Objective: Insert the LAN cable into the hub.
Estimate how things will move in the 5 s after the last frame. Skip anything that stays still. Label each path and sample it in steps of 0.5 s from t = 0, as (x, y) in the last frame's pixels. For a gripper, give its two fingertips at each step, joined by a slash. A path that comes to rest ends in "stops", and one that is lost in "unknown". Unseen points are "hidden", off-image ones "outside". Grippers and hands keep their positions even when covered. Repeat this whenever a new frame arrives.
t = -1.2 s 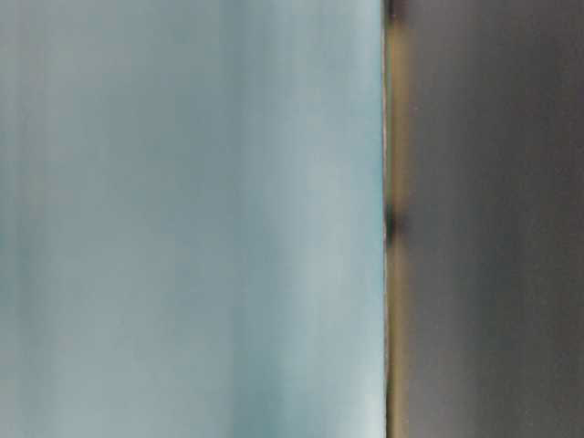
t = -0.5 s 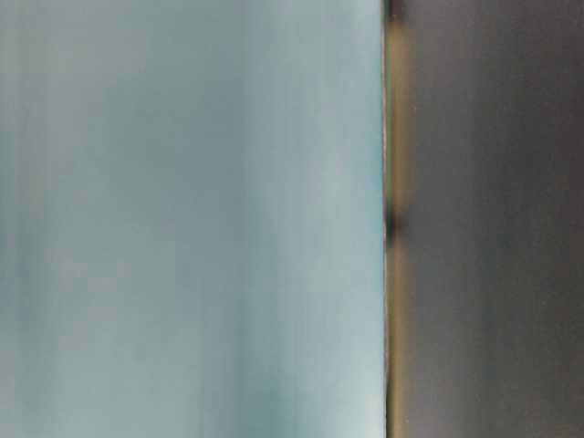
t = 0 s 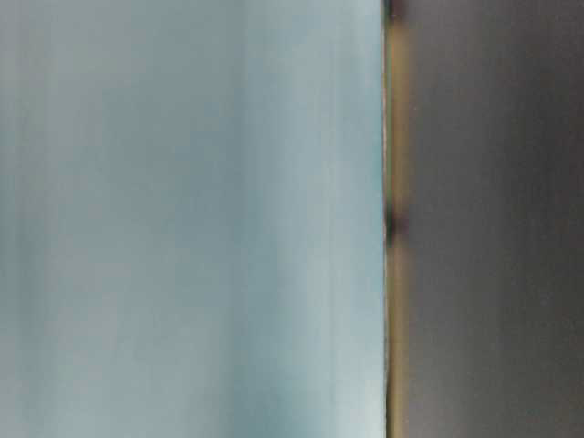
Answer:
grey USB hub: hidden hidden hidden hidden hidden hidden (463, 410) (448, 420) (446, 421) (445, 421) (422, 388)
left gripper: outside outside outside outside outside outside (488, 402)/(464, 389) (474, 413)/(451, 400) (472, 414)/(450, 401) (470, 416)/(448, 403) (447, 377)/(426, 366)
right gripper: outside (311, 11)/(299, 21) (295, 17)/(281, 28) (295, 15)/(281, 26) (299, 9)/(287, 17) (349, 4)/(342, 8) (486, 47)/(472, 59) (582, 96)/(563, 117) outside outside outside

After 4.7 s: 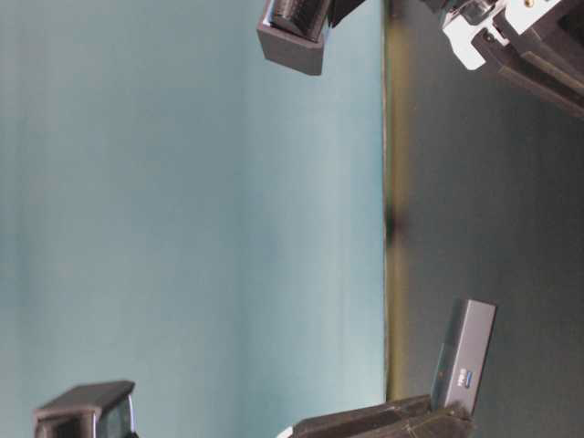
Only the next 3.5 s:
grey USB hub: (446, 425) (411, 371) (409, 353) (420, 347) (427, 333) (421, 315) (433, 313) (469, 327)
blue LAN cable: hidden (500, 108) (496, 109) (491, 110) (517, 105) (538, 111) (543, 109) (536, 98)
left gripper: (472, 420)/(450, 406) (436, 358)/(415, 347) (435, 338)/(413, 326) (446, 332)/(422, 319) (458, 313)/(436, 298) (457, 294)/(436, 276) (471, 293)/(449, 274) (506, 308)/(478, 288)
right gripper: outside (507, 157)/(491, 159) (500, 162)/(483, 163) (490, 168)/(472, 168) (516, 157)/(497, 157) (538, 153)/(517, 153) (543, 154)/(522, 154) (545, 156)/(524, 155)

